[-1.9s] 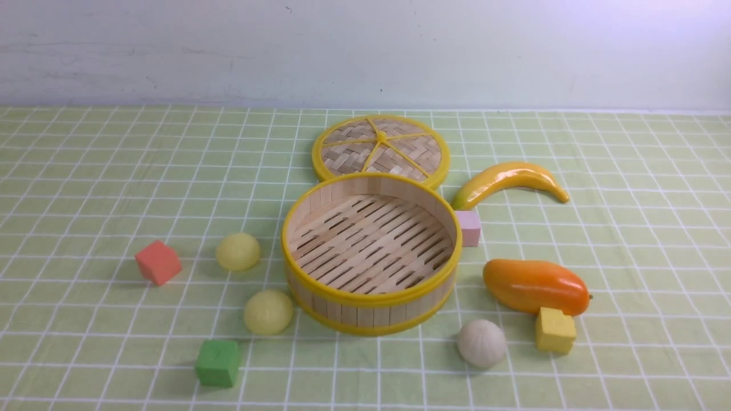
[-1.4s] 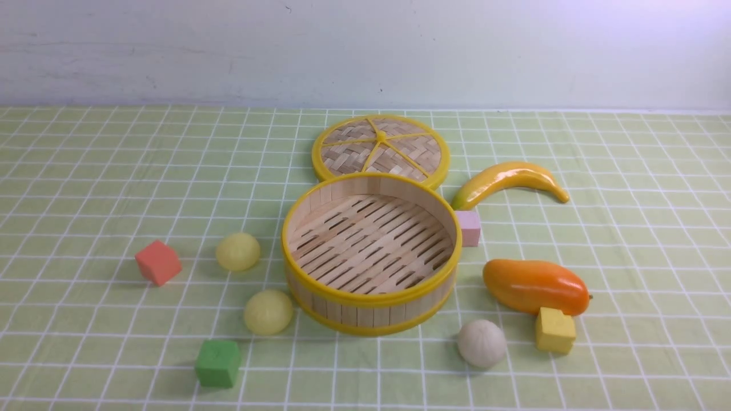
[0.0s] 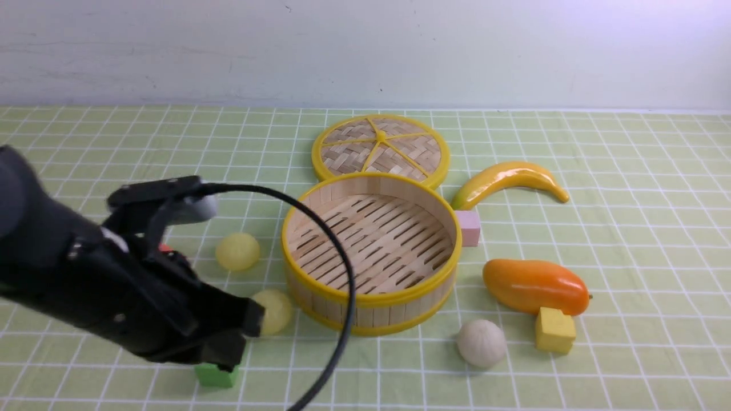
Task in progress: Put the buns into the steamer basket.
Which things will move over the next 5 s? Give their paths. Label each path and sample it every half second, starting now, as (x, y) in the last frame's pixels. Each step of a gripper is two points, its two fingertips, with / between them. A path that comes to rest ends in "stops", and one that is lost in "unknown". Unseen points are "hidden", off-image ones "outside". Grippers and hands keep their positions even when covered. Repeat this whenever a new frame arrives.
yellow bun: (268, 312) (268, 312) (267, 311) (266, 311) (284, 288) (305, 261) (327, 233) (331, 227) stops
robot's left gripper: (230, 351)/(230, 351) (260, 300)/(268, 302) (251, 298)/(278, 304) (255, 296)/(272, 299) (254, 295)/(254, 295) (321, 183)/(321, 183) (323, 210)/(344, 215) (231, 197)/(250, 201) (214, 235)/(238, 239) (228, 242)/(249, 246) (239, 212)/(239, 212)

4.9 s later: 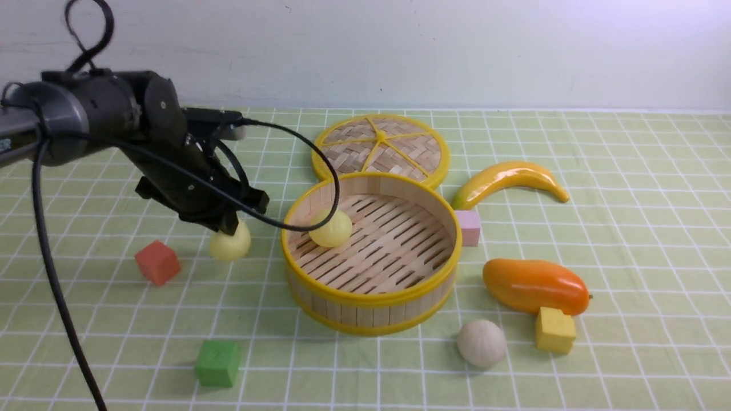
yellow bun: (230, 240) (326, 265) (363, 275) stops
white bun: (482, 342) (482, 342) (482, 342) (482, 342) (482, 342) (482, 342) (482, 342) (482, 342) (483, 344) (487, 341) (462, 306)
robot's left gripper: (233, 232)/(233, 232) (369, 245)/(369, 245) (345, 245)/(383, 255) (259, 195)/(259, 195) (120, 363)/(120, 363) outside outside stops
robot's right gripper: outside outside outside outside outside outside (588, 337)/(596, 336) (477, 319)/(502, 311) (460, 335)/(487, 325) (475, 336)/(479, 335) (446, 232)/(448, 232)

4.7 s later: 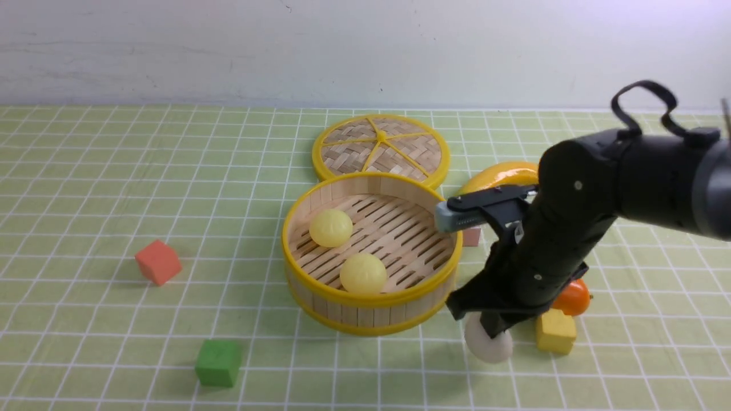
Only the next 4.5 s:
white bun: (489, 338) (444, 285) (399, 233) stops
robot's right gripper: (485, 328)/(487, 327) (415, 204)/(418, 203) (392, 224)/(432, 208) (575, 252)/(590, 247) outside outside stops

